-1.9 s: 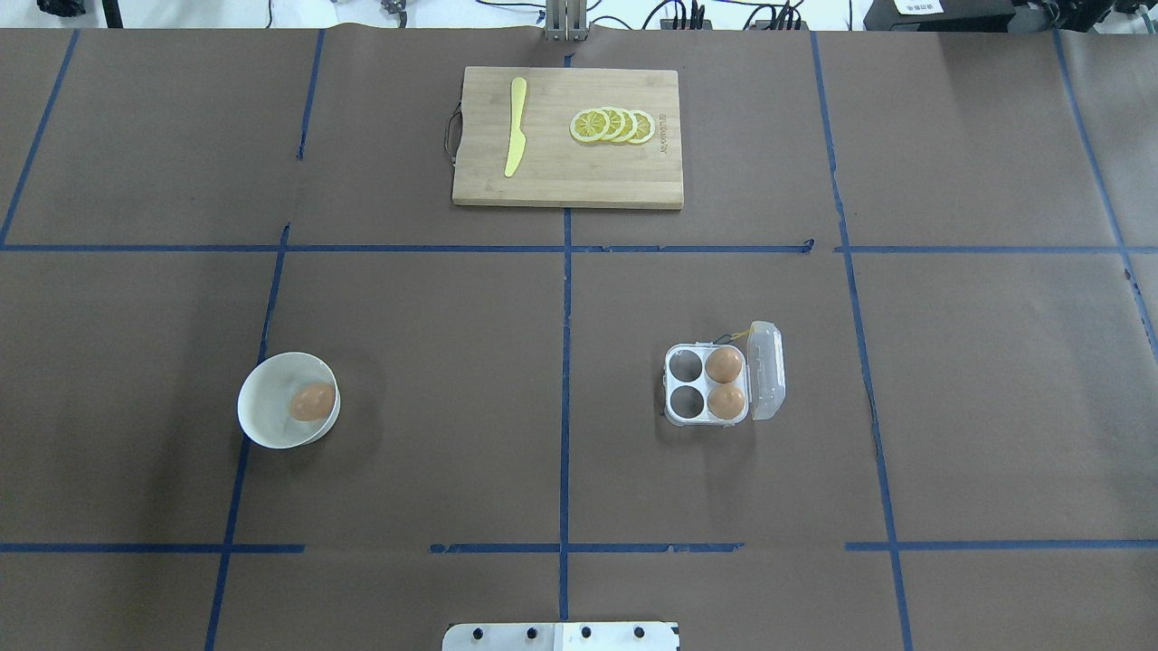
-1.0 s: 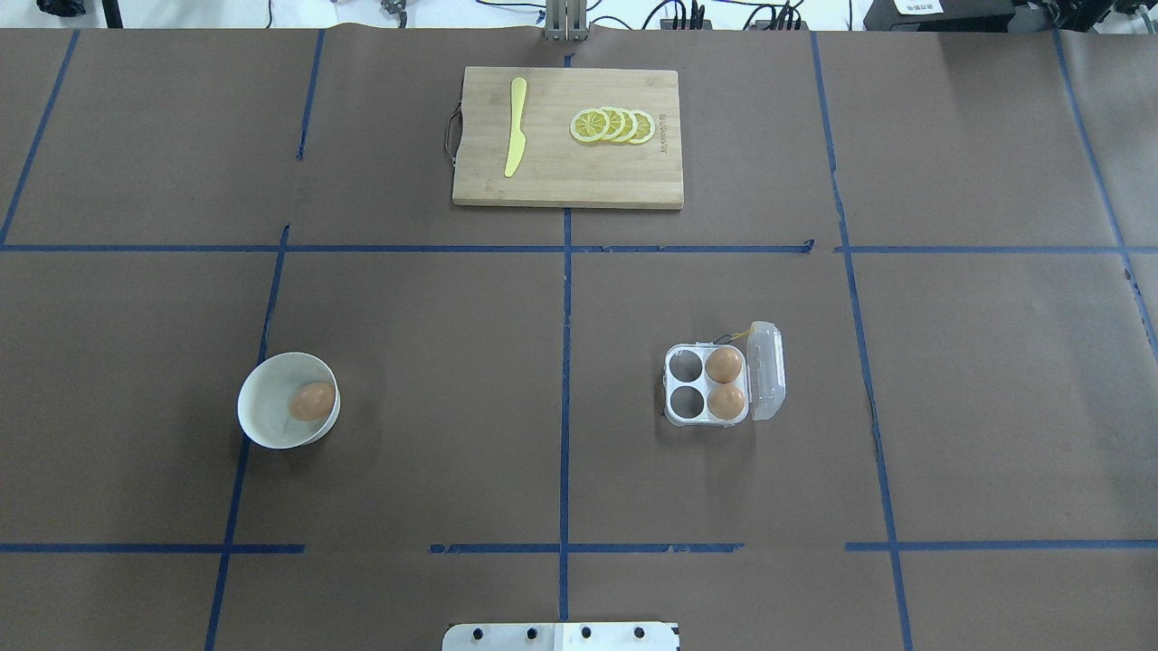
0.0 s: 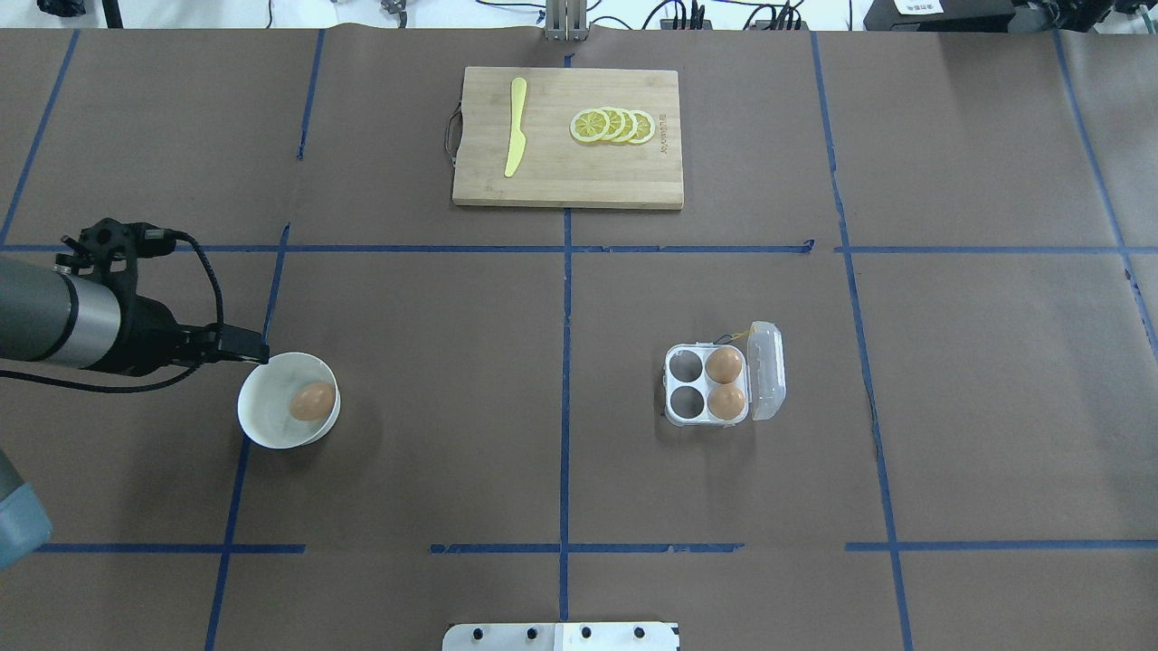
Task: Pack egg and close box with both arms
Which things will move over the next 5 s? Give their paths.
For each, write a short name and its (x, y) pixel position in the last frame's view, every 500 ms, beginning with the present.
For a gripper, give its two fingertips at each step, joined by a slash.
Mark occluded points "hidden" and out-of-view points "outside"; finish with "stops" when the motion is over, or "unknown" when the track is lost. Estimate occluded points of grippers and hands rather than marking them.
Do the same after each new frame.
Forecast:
brown egg: (311, 401) (311, 401) (311, 402) (310, 404) (310, 406) (309, 405) (309, 402) (308, 398) (294, 388) (316, 356) (416, 336)
robot's left gripper: (204, 356)/(266, 354) (255, 370)/(313, 368) (269, 390)/(325, 390) (277, 400)/(332, 401) (281, 403)/(334, 403) (285, 410)/(336, 411) (289, 414)/(335, 415) (300, 413)/(331, 414) (288, 405)/(319, 405) (296, 372)/(327, 371) (509, 347)/(540, 345)

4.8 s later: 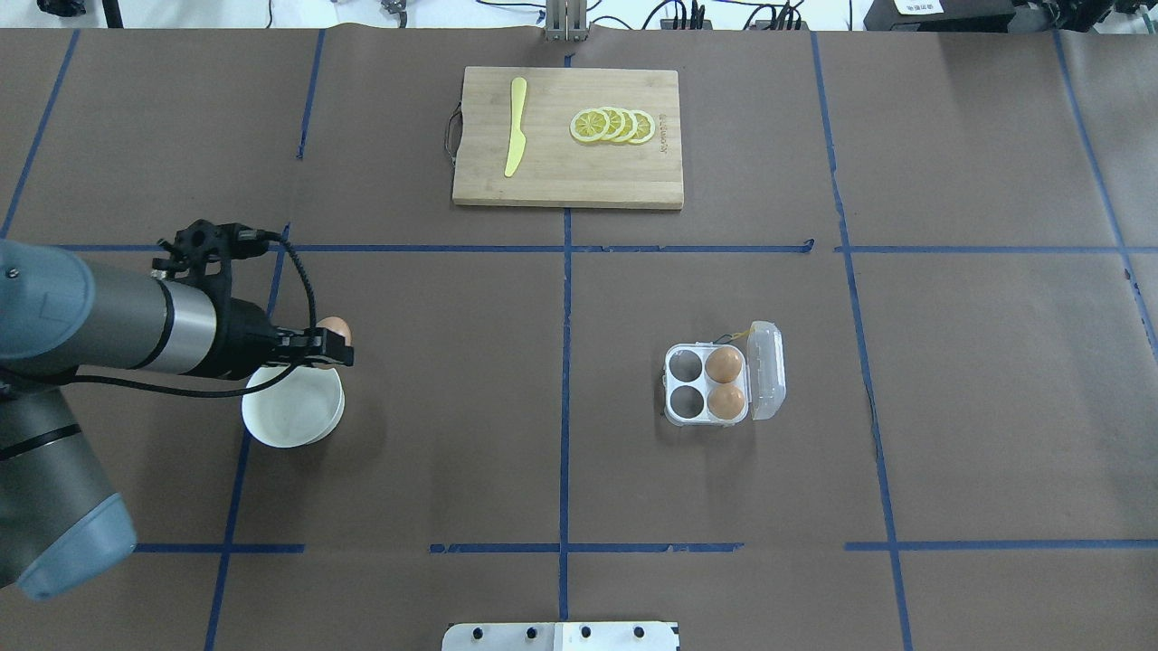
brown egg: (333, 335) (526, 338) (665, 345) (688, 373) (688, 399) stops
robot's left gripper: (407, 344)/(438, 342) (592, 362)/(623, 361) (675, 374)/(707, 373) (682, 388)/(715, 388) (662, 381)/(726, 376) (586, 339)/(654, 330) (461, 267)/(534, 257) (283, 188)/(360, 186) (153, 160)/(231, 177) (97, 159)/(173, 183) outside/(71, 194)
robot's right gripper: outside outside outside outside outside outside (1039, 273)/(1090, 288) (942, 355)/(943, 355) (793, 399)/(793, 399) (650, 389)/(650, 389) (627, 321)/(664, 328)

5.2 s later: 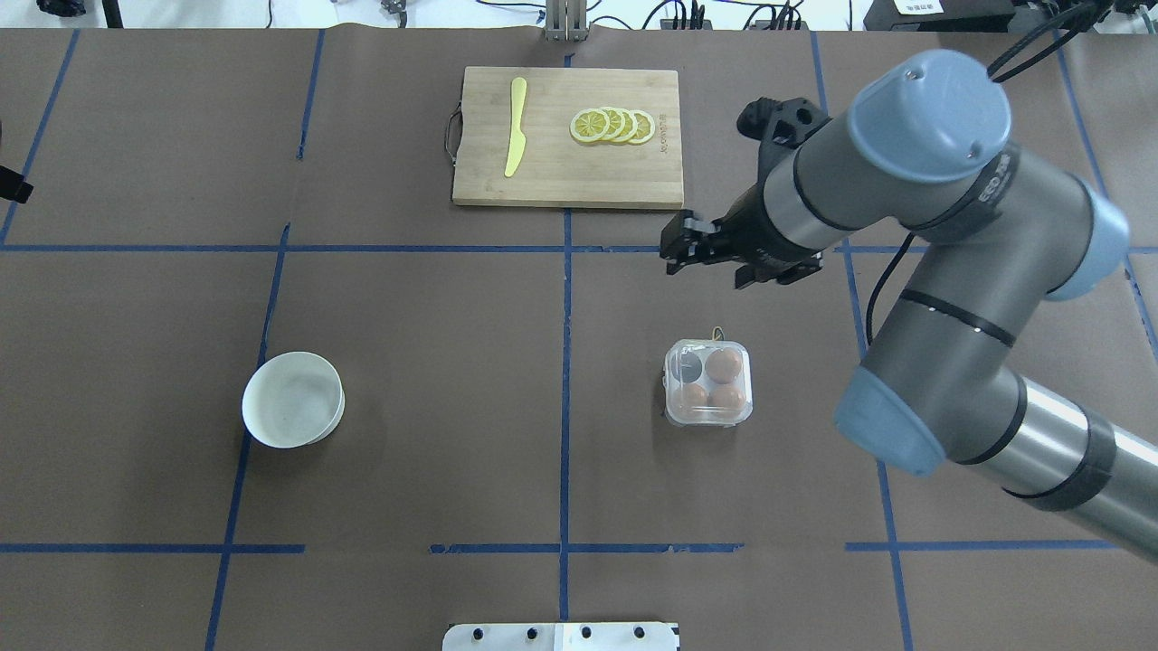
robot's left gripper: outside/(32, 193) outside outside outside stops
robot's right gripper: (675, 276)/(733, 288) (896, 227)/(976, 219) outside outside outside outside outside stops

